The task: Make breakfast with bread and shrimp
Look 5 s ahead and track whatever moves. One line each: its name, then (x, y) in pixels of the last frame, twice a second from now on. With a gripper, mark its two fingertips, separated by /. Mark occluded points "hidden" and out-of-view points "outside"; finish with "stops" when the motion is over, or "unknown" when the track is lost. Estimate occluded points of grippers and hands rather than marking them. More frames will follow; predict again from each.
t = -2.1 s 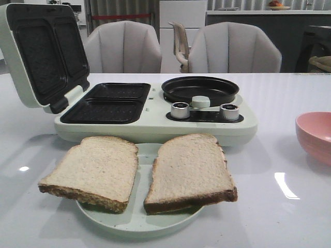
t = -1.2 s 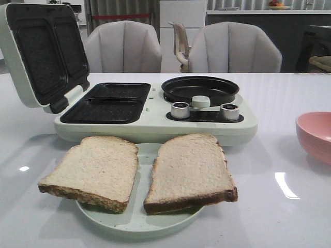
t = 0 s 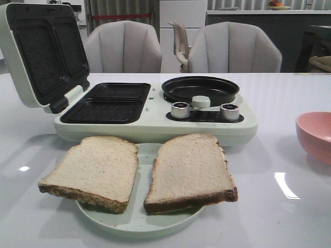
bread slice with light crust: (92, 174) (92, 174) (92, 174) (92, 174) (92, 174) (92, 174) (93, 170) (98, 115) (103, 55) (111, 46) (118, 70)
robot's left gripper: outside outside outside outside (51, 142)/(41, 192) (67, 160)/(58, 201) (65, 163)/(63, 181) (50, 108)/(50, 122) outside/(42, 13) (74, 7)/(77, 17) (95, 44)/(97, 52)

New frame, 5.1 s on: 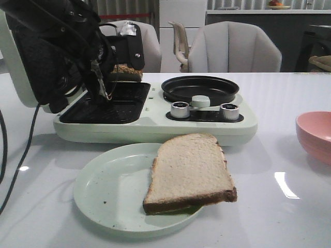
bread slice with light crust: (119, 73) (120, 82) (120, 85) stops
bread slice with dark crust: (190, 174) (190, 174) (190, 174) (190, 174) (190, 174) (190, 174) (190, 174) (190, 174) (190, 174) (187, 174) (183, 154)
robot's left gripper: (96, 49)/(98, 57) (99, 49)/(103, 70) (84, 41)/(89, 65) outside/(60, 22) outside outside outside outside stops
robot's right gripper: outside outside outside outside outside outside outside (260, 160)/(299, 174) (212, 172)/(246, 188) (202, 159)/(219, 169) (202, 148)/(215, 155)

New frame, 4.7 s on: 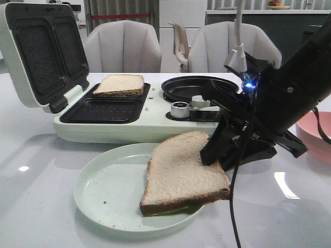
bread slice with dark crust: (185, 174) (181, 142) (125, 53) (105, 83) (103, 101) stops
robot's right gripper: (204, 160)/(217, 167) (199, 119)/(212, 127) (139, 30)/(150, 41) (121, 75)/(130, 82) (111, 80)/(131, 95) (151, 24)/(176, 35) (266, 3)/(300, 6) outside outside stops

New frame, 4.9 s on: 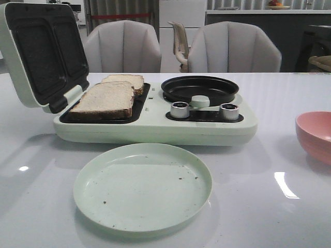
mint green sandwich maker lid: (45, 57) (68, 67) (91, 77) (105, 85) (106, 88) stops
pink bowl: (321, 137) (321, 137) (321, 137) (321, 137) (321, 137) (321, 137) (321, 137) (321, 137) (320, 129) (318, 114) (316, 99)
robot's left gripper: outside outside (19, 20)/(25, 18) outside outside outside outside outside outside stops

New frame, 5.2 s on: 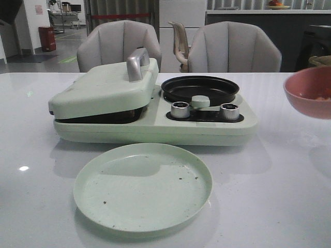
pink bowl: (315, 92) (258, 16) (220, 4) (217, 1) (222, 1) (246, 11) (304, 77) (321, 145) (319, 149) stops
orange shrimp: (325, 97) (251, 33) (220, 17) (215, 11) (221, 61) (224, 93) (220, 95) stops
orange shrimp: (322, 99) (248, 34) (213, 30) (195, 73) (191, 87) (189, 96) stops

